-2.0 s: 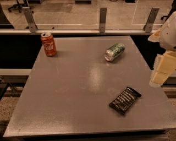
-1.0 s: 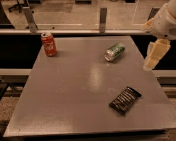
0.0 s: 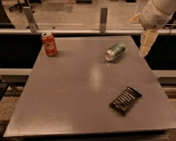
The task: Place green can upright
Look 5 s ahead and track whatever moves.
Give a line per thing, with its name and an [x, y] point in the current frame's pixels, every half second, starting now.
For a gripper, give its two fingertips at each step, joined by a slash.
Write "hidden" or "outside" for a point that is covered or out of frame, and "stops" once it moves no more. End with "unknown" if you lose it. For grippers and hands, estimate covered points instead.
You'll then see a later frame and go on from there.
green can: [114, 52] [114, 52] [114, 52] [114, 52] [114, 52] [114, 52] [114, 52] [113, 51] [113, 48] [112, 45] [109, 45]
robot gripper: [128, 21]/[142, 56] [121, 25]/[137, 56] [114, 29]/[133, 57] [110, 34]/[131, 58] [107, 38]/[131, 59] [106, 41]/[127, 59] [108, 48]/[121, 57] [108, 47]/[119, 55] [107, 44]/[119, 53] [105, 42]/[118, 50] [102, 40]/[115, 49]

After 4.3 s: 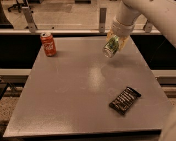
green can: [112, 46] [110, 45] [107, 44] [104, 43] [101, 41] [98, 41] [95, 45] [93, 46] [92, 46] [91, 47] [91, 48]
robot gripper: [106, 42]/[119, 51] [103, 41]/[116, 50] [100, 39]/[113, 48] [96, 38]/[110, 47] [93, 38]/[107, 44] [90, 41]/[104, 43] [88, 45]/[101, 43] [85, 45]/[99, 42] [84, 46]/[97, 42] [84, 47]/[97, 43] [84, 48]/[97, 44]

